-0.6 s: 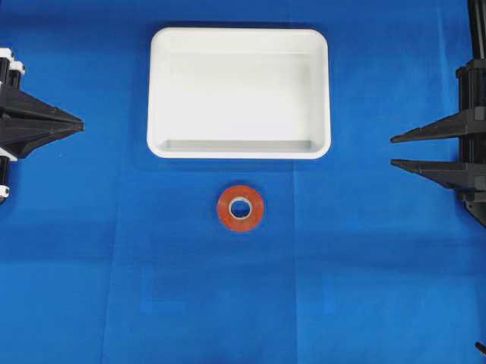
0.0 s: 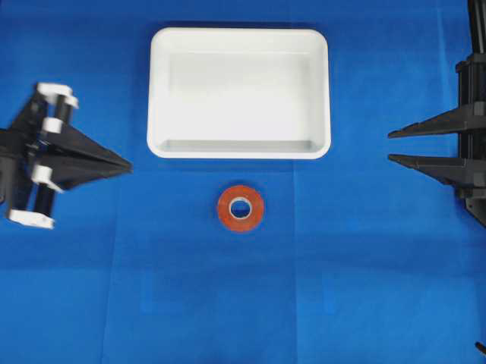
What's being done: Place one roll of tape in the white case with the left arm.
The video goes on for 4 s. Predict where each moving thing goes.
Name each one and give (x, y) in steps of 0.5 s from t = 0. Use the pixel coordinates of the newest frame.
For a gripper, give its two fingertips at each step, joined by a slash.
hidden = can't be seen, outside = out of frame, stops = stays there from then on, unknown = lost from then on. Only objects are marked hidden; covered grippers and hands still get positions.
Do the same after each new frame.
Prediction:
orange tape roll: (241, 209) (241, 209) (241, 209) (241, 209) (240, 205) (237, 162) (228, 102) (228, 89) (230, 92)
robot's left gripper: (130, 170)/(129, 174) (221, 197)/(207, 256) (244, 209)/(237, 259) (240, 203)/(238, 248) (232, 215)/(232, 231) (242, 184)/(241, 202) (231, 89)/(234, 105) (230, 88)/(236, 118) (232, 73)/(239, 114)
robot's right gripper: (399, 130)/(399, 130) (395, 131)/(395, 131) (384, 135)/(384, 135) (383, 136)/(383, 136) (382, 137)/(382, 137) (381, 138)/(381, 138) (376, 140)/(376, 140) stops

